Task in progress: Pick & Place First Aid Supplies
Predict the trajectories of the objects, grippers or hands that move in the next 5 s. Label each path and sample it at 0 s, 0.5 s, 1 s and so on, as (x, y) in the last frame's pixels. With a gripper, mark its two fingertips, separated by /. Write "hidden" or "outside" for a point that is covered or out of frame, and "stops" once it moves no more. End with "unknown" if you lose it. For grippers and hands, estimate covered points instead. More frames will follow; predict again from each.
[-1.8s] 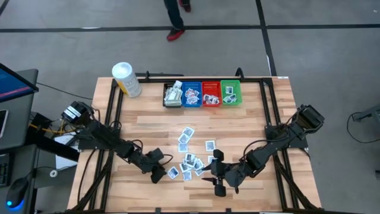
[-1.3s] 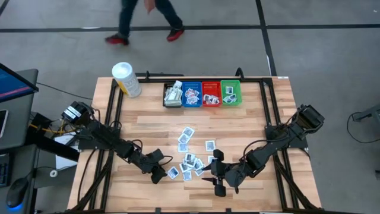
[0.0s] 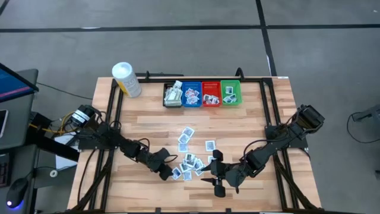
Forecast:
small white wipe packet: (176, 173) (176, 174) (176, 176) (179, 178) (182, 166) (186, 154) (189, 140) (190, 125) (191, 119) (191, 117) (192, 111)
robot's left gripper: (168, 172)/(171, 174) (168, 173)/(169, 174) (169, 173)/(169, 173) (173, 175)/(173, 175) (178, 172)/(178, 172) (182, 153)/(182, 153) (186, 137)/(186, 137) (186, 120)/(186, 120) (187, 117)/(187, 117) (187, 115)/(187, 115) (186, 108)/(186, 108)
robot's right gripper: (201, 180)/(201, 172) (201, 180)/(201, 172) (202, 180)/(201, 172) (201, 185)/(200, 176) (200, 192)/(199, 183) (195, 184)/(193, 175) (196, 170)/(196, 164) (202, 140)/(204, 136) (194, 129)/(196, 126) (187, 121)/(189, 118) (193, 124)/(196, 121)

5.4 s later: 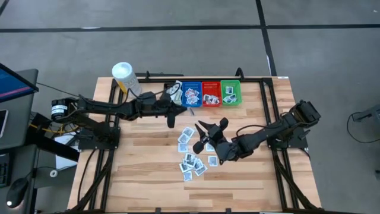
small white wipe packet: (191, 111) (191, 112) (191, 112) (192, 114) (192, 115) (192, 115) (192, 116) (192, 117) (199, 113) hidden hidden
robot's left gripper: (187, 109)/(187, 109) (187, 110)/(187, 110) (187, 110)/(187, 110) (187, 111)/(187, 111) (188, 112)/(188, 112) (188, 113)/(188, 113) (188, 114)/(188, 114) (188, 113)/(188, 114) (187, 111)/(188, 116) (184, 102)/(185, 108) (184, 102)/(185, 108)
robot's right gripper: (195, 124)/(198, 122) (192, 125)/(196, 121) (191, 126)/(197, 120) (190, 123)/(196, 118) (190, 123)/(195, 118) (190, 121)/(195, 116) (191, 116)/(192, 116) (190, 117)/(190, 117) (192, 116)/(192, 116) (223, 102)/(223, 102) (227, 97)/(227, 97)

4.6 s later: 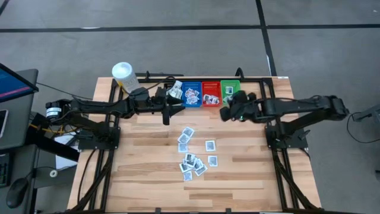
small white wipe packet: (213, 160) (213, 160) (213, 160) (213, 160) (213, 160) (213, 160) (213, 160) (213, 160) (211, 159) (211, 159) (207, 145)
robot's left gripper: (184, 102)/(185, 108) (184, 102)/(185, 108) (184, 100)/(185, 107) (182, 103)/(183, 109) (176, 109)/(177, 115) (175, 122)/(175, 128) (175, 126)/(175, 132) stops
robot's right gripper: (227, 100)/(227, 100) (229, 94)/(229, 94) (229, 89)/(230, 89) (228, 89)/(231, 89) (215, 112)/(217, 109) (211, 141)/(212, 138) (207, 151)/(207, 148) (213, 160)/(214, 157) (214, 161)/(214, 158) (213, 159)/(213, 159) (203, 143)/(203, 143)

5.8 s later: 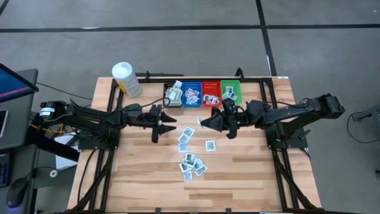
small white wipe packet: (200, 123) (200, 125) (203, 110) (209, 91) (212, 84) (210, 89) (208, 93) stops
robot's left gripper: (177, 122)/(176, 128) (177, 117)/(176, 124) (177, 116)/(176, 123) (172, 95)/(174, 101) (161, 77)/(166, 81) (161, 78)/(166, 81) (162, 78)/(167, 81) (173, 91)/(175, 96) (176, 99)/(177, 104) (179, 111)/(180, 117) (179, 112)/(180, 118)
robot's right gripper: (201, 123)/(201, 123) (200, 124)/(200, 124) (206, 118)/(206, 118) (212, 90)/(212, 90) (215, 81)/(215, 81) (212, 88)/(212, 88) (210, 92)/(213, 88) (206, 99)/(208, 95) (206, 124)/(207, 119) (208, 146)/(208, 142) (209, 151)/(209, 146)

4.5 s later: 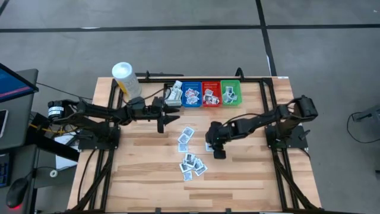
small white wipe packet: (210, 146) (210, 146) (210, 146) hidden (204, 112) (205, 99) (204, 101) (204, 99) (206, 97) stops
robot's right gripper: (208, 146)/(208, 142) (209, 151)/(209, 146) (207, 147)/(207, 145) (205, 141)/(205, 141) (198, 109)/(198, 109) (207, 101)/(207, 101) (206, 102)/(206, 102) (204, 101)/(203, 100) (205, 97)/(205, 97) (209, 94)/(210, 93) (208, 96)/(212, 89)

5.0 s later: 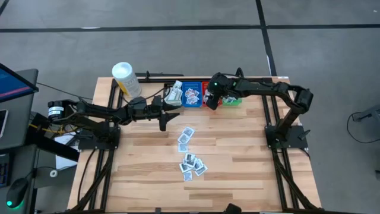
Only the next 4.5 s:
small white wipe packet: (188, 132) (188, 132) (188, 132) (188, 132) (188, 132) (189, 130) (189, 120) (195, 105) (212, 107) (227, 118)
robot's left gripper: (178, 108)/(179, 114) (178, 109)/(179, 115) (178, 115)/(179, 120) (178, 119)/(179, 124) stops
robot's right gripper: (208, 96)/(212, 89) (204, 105)/(206, 97) (196, 129)/(195, 120) (187, 135)/(185, 127) (191, 138)/(190, 131) (191, 136)/(190, 132) (191, 124)/(191, 122) (194, 100)/(194, 97) (211, 110)/(209, 106) (230, 121)/(226, 118)

